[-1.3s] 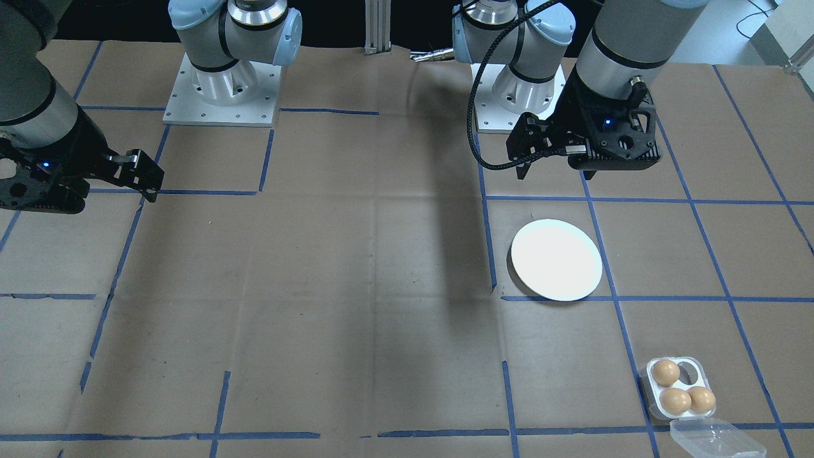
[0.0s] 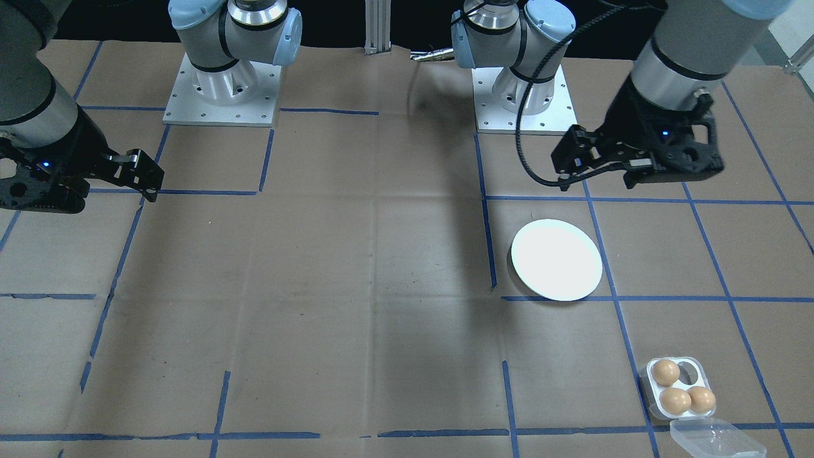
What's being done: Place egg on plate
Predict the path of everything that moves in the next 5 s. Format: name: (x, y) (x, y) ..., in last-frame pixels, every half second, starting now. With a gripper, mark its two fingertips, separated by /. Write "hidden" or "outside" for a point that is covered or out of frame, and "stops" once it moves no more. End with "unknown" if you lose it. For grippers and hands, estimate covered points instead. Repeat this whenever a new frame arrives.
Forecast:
brown egg: (665, 371) (665, 371) (665, 371) (665, 371) (665, 371) (665, 371) (666, 372) (668, 373) (670, 373) (680, 369) (689, 365)
robot's left gripper: (627, 183)/(565, 185) (759, 227)/(699, 230) outside/(764, 328) (760, 369)/(705, 372) (714, 373)/(665, 376) (692, 372)/(644, 373) (695, 369)/(647, 371) (682, 369)/(651, 369) (675, 370)/(658, 370) (669, 371)/(669, 371) (683, 363)/(683, 363)

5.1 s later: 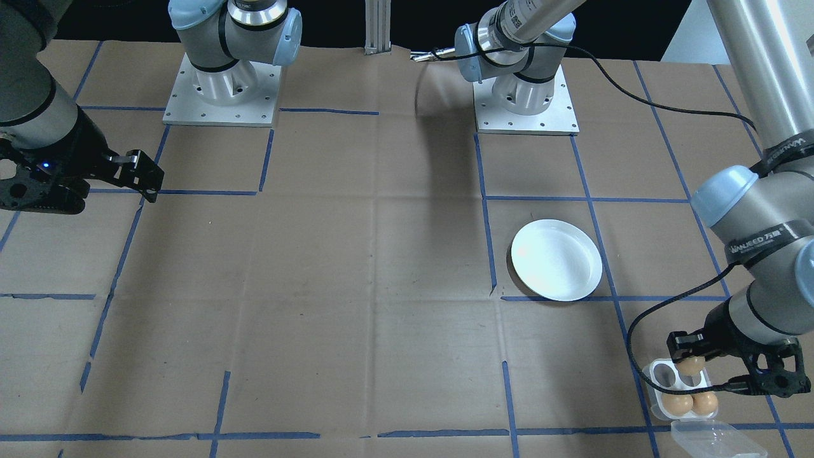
brown egg: (691, 364) (645, 331) (599, 297) (557, 267) (554, 268) (552, 269) (549, 268) (544, 265) (535, 265) (527, 265) (527, 265)
robot's left gripper: (687, 358)/(687, 358) (665, 314)/(665, 314) (586, 280)/(586, 280) (563, 263)/(548, 265) (579, 257)/(536, 264) (606, 253)/(559, 262) (676, 288)/(624, 299) (747, 335)/(696, 350) (778, 357)/(719, 354) (774, 378)/(715, 349) (766, 400)/(714, 358)

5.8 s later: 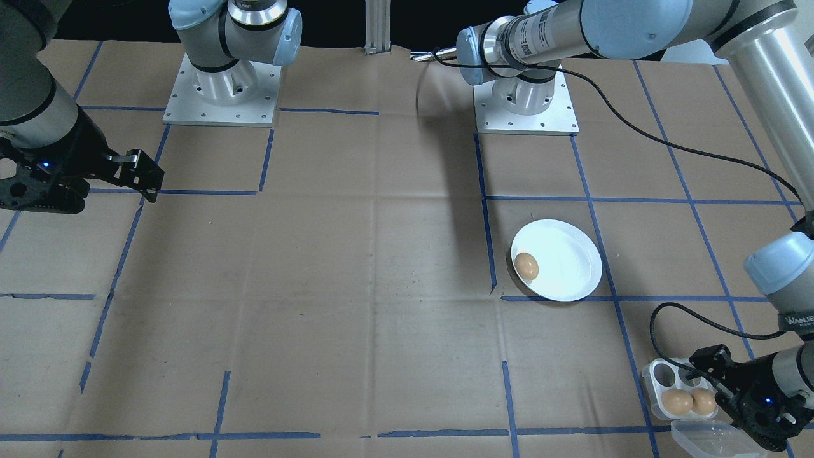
brown egg: (703, 401) (703, 401) (703, 401) (703, 401) (703, 401) (703, 401) (703, 401) (704, 401) (706, 400) (707, 387) (707, 341)
robot's left gripper: (735, 420)/(692, 377) (726, 421)/(687, 377) (721, 420)/(684, 376) (716, 416)/(685, 381) (720, 409)/(694, 380) (723, 411)/(697, 381) (720, 414)/(693, 384) (711, 411)/(692, 390) (707, 406)/(697, 395) (726, 399)/(717, 389) (725, 351)/(716, 342)

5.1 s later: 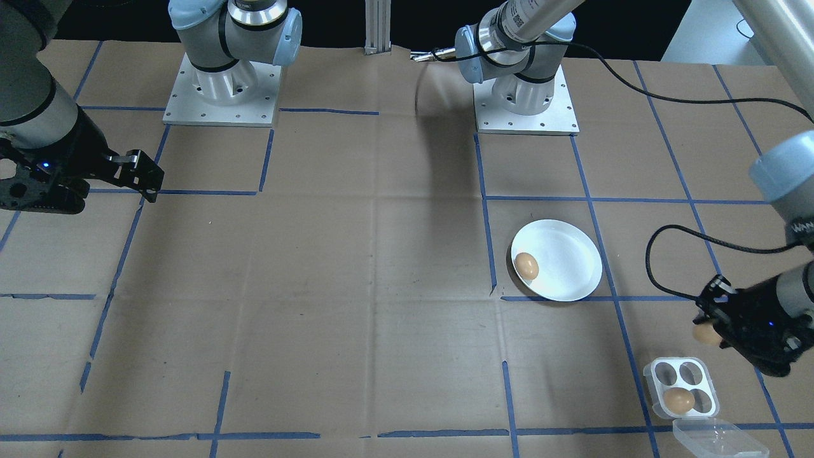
brown egg: (707, 332) (657, 311) (607, 290) (563, 272) (576, 285) (567, 284) (563, 282) (568, 284) stops
robot's left gripper: (712, 335)/(703, 326) (618, 256)/(610, 249) (581, 263)/(563, 248) (589, 274)/(553, 246) (608, 274)/(567, 245) (653, 283)/(603, 253) (702, 304)/(640, 291) (753, 326)/(696, 332) (778, 386)/(722, 393) (720, 405)/(668, 410) (711, 406)/(662, 410)

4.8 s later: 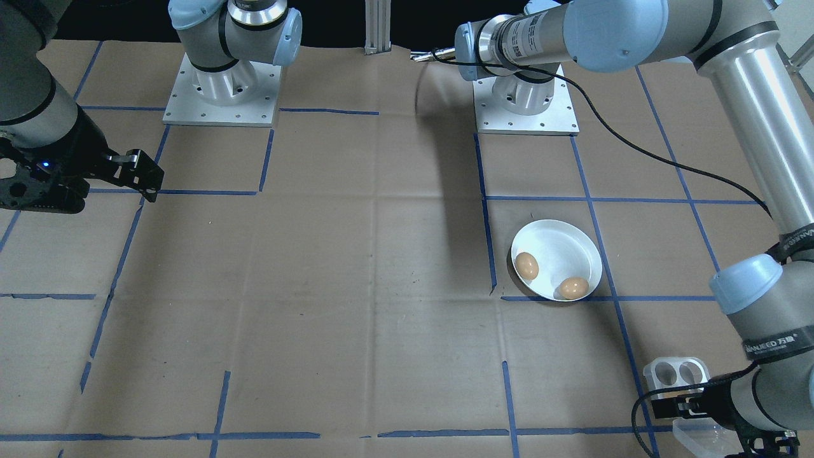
robot's left gripper: (709, 406)/(659, 410) (710, 404)/(663, 408) (698, 403)/(662, 406) (691, 403)/(665, 406) (685, 401)/(669, 403) (682, 398)/(678, 399) (702, 376)/(699, 377) (659, 299)/(657, 299) (583, 245)/(580, 245) (578, 259)/(542, 264) (590, 261)/(545, 267)

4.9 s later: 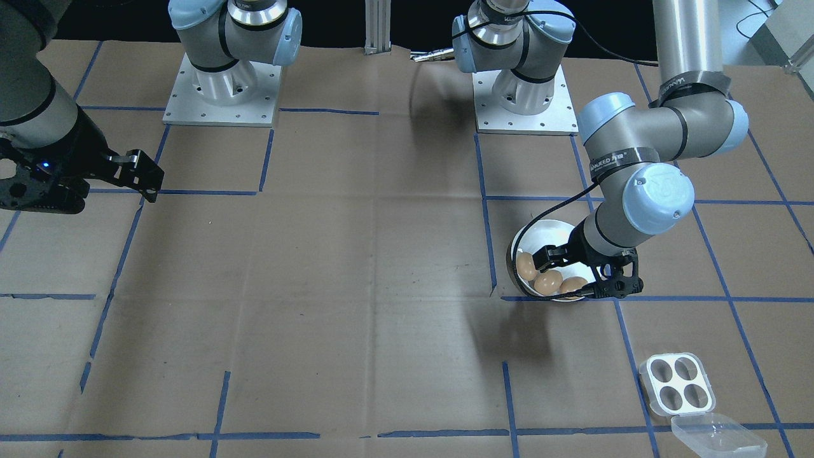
robot's left gripper: (587, 262)/(543, 268) (613, 222)/(563, 229) (621, 155)/(569, 163) (615, 152)/(557, 160) (597, 184)/(536, 191) (584, 191)/(523, 196) (581, 203)/(520, 205) (581, 208)/(520, 210) (582, 209)/(521, 211) (586, 207)/(524, 209) (587, 204)/(524, 206)

